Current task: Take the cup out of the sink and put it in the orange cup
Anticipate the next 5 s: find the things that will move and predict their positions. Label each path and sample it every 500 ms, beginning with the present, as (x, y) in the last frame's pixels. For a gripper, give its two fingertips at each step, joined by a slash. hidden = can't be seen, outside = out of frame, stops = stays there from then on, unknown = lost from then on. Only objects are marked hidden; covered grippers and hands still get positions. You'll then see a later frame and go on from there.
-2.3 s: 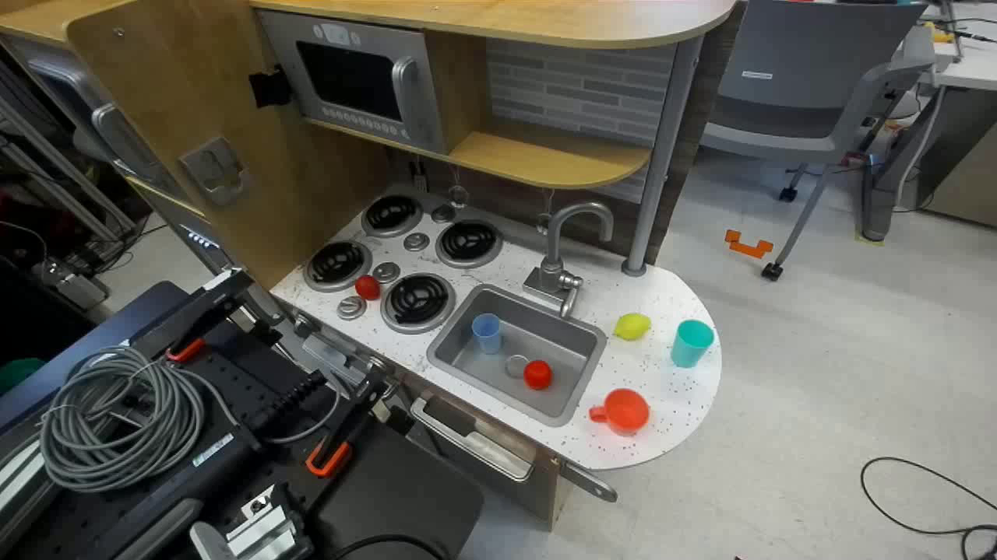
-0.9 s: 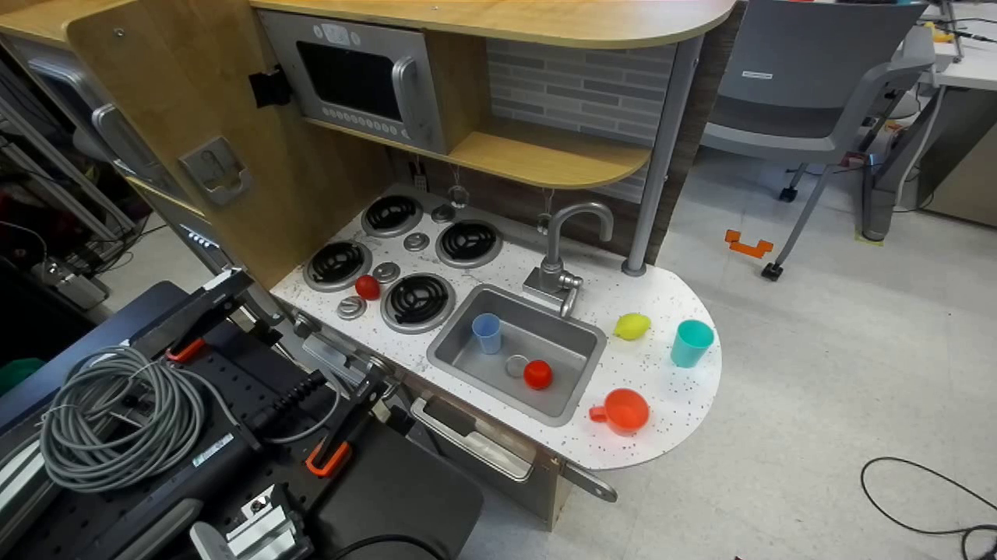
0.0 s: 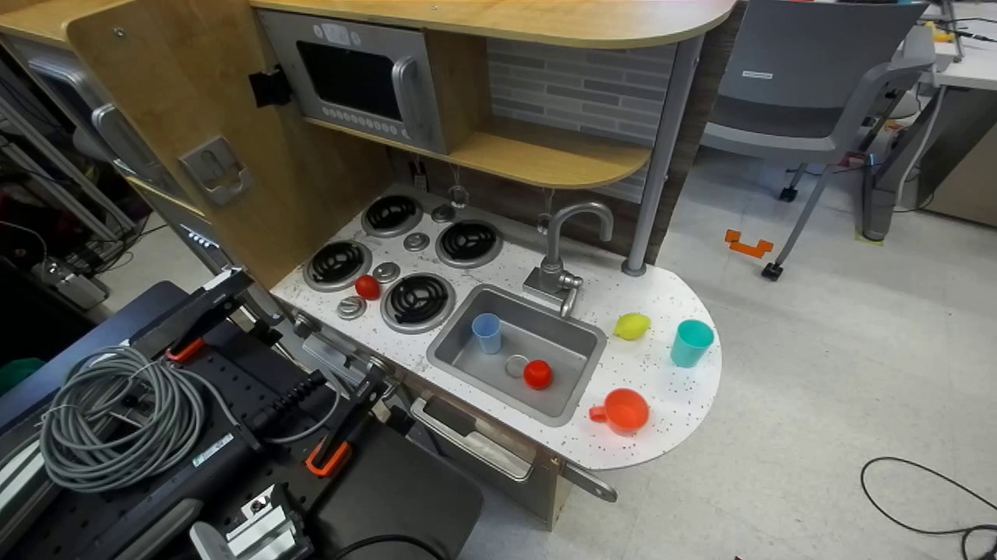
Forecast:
gripper: outside (374, 65)/(298, 40) (469, 148)/(401, 118) (517, 232)/(459, 201) (536, 293)/(482, 266) (549, 330)/(496, 308) (552, 339)/(500, 318) (548, 342)/(499, 324) (533, 340)/(487, 325) (535, 336)/(490, 322) (539, 353)/(496, 341)

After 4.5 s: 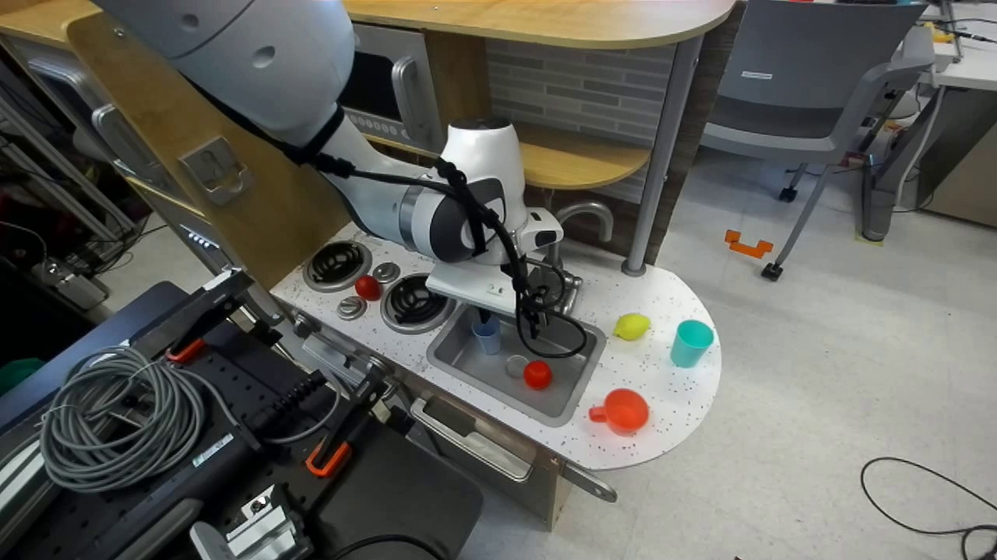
blue plastic cup: (488, 333) (491, 336) (494, 338) (496, 337) (504, 343) (519, 355) hidden hidden hidden hidden (635, 400)
gripper: (535, 335)/(489, 321) (539, 352)/(495, 340) (526, 346)/(507, 341) (512, 337)/(508, 337) (514, 343)/(510, 342) (546, 343)/(542, 341) (622, 361)/(617, 357) (650, 397)/(645, 391) (662, 426)/(658, 421) (649, 406)/(645, 401) (662, 417)/(651, 404)

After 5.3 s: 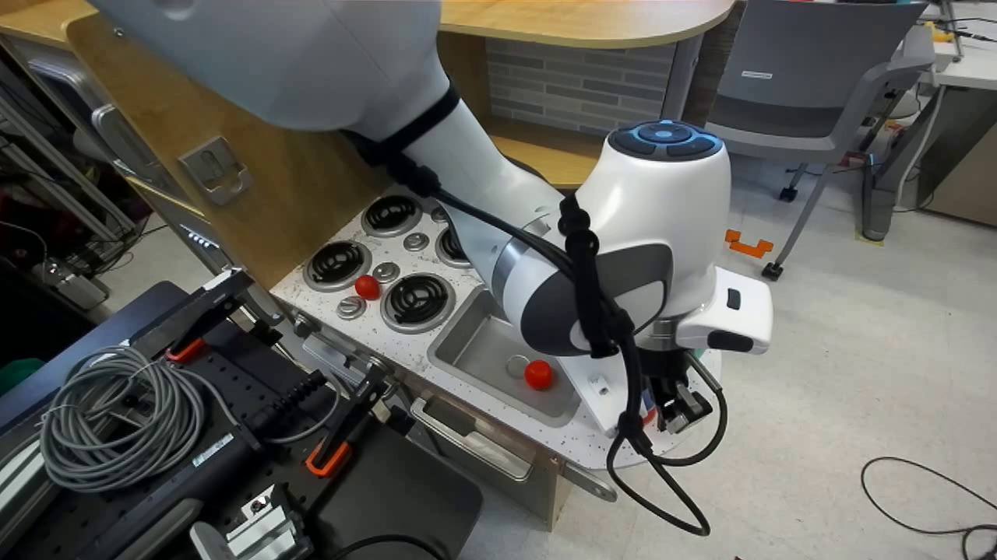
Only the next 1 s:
gripper: (666, 425)/(641, 394) (651, 446)/(605, 385) (593, 434)/(532, 381)

